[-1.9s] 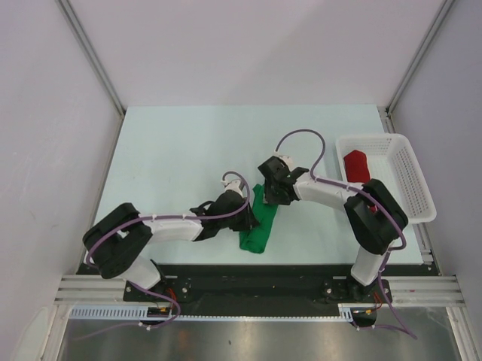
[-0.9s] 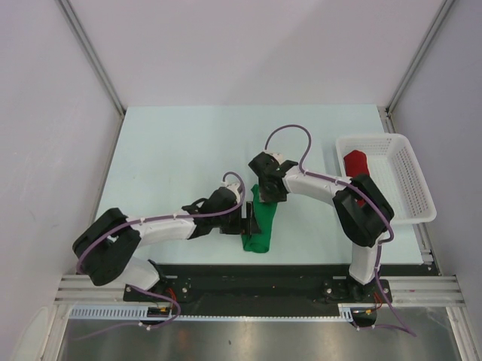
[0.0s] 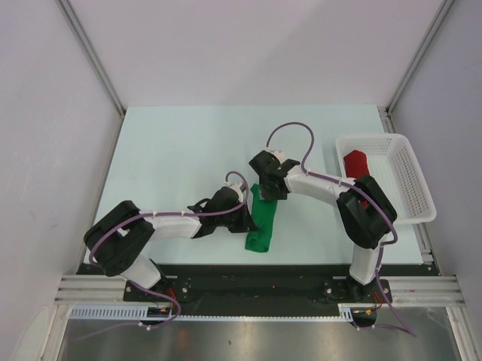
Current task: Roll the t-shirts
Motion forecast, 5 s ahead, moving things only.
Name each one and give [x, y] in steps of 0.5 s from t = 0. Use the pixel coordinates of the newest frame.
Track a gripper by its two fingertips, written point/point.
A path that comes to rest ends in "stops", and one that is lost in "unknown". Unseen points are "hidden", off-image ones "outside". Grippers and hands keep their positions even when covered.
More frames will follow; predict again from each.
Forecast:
robot's left gripper: [257, 229]/[257, 229] [259, 228]/[259, 228] [263, 227]/[263, 227] [264, 226]/[264, 226] [262, 226]/[262, 226] [262, 227]/[262, 227] [262, 228]/[262, 228] [262, 228]/[262, 228] [261, 229]/[262, 228] [250, 223]/[260, 219] [258, 219]/[260, 219]
robot's right gripper: [267, 198]/[277, 197] [278, 181]/[289, 183] [340, 178]/[350, 184] [310, 195]/[321, 199] [272, 230]/[283, 232] [269, 218]/[282, 222] [265, 228]/[279, 232] [261, 235]/[275, 239] [266, 237]/[269, 237] stops

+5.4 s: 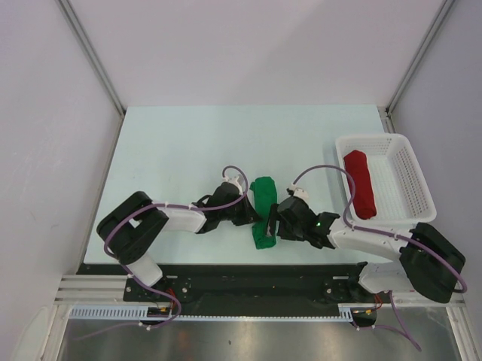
green rolled t-shirt: [264, 212] [264, 212] [264, 211] [264, 210] [265, 209] [299, 180] [342, 156] [376, 153] [381, 163] [385, 173] [385, 178]
robot's left gripper: [260, 219]/[260, 219] [261, 218]/[261, 218] [261, 218]/[261, 218] [252, 220]/[258, 218] [235, 220]/[243, 220] [224, 224]/[231, 227] [223, 226]/[229, 229] [222, 225]/[227, 229] stops
robot's right gripper: [265, 231]/[284, 233] [267, 207]/[284, 215] [257, 204]/[272, 210] [263, 206]/[266, 206] [263, 205]/[267, 204] [290, 186]/[295, 185] [344, 145]/[349, 146] [374, 149]/[378, 151] [378, 155]/[380, 157] [380, 166]/[382, 168] [383, 175]/[386, 177]

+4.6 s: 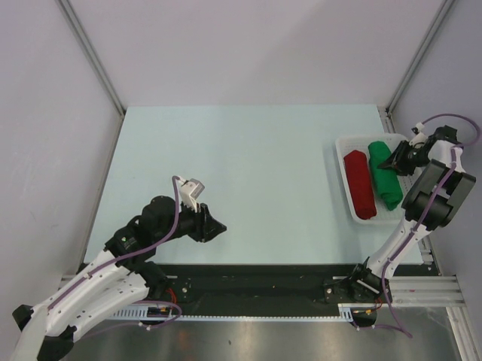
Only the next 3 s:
robot's left gripper: [219, 223]/[225, 226] [219, 223]/[225, 226] [219, 223]/[226, 227] [217, 222]/[226, 227] [217, 221]/[226, 227] [213, 220]/[227, 226] [193, 212]/[216, 214]
robot's right gripper: [380, 168]/[383, 171] [383, 175]/[386, 176] [383, 173]/[387, 174] [382, 170]/[393, 172] [377, 165]/[401, 171] [330, 118]/[357, 121] [261, 167]/[286, 162]

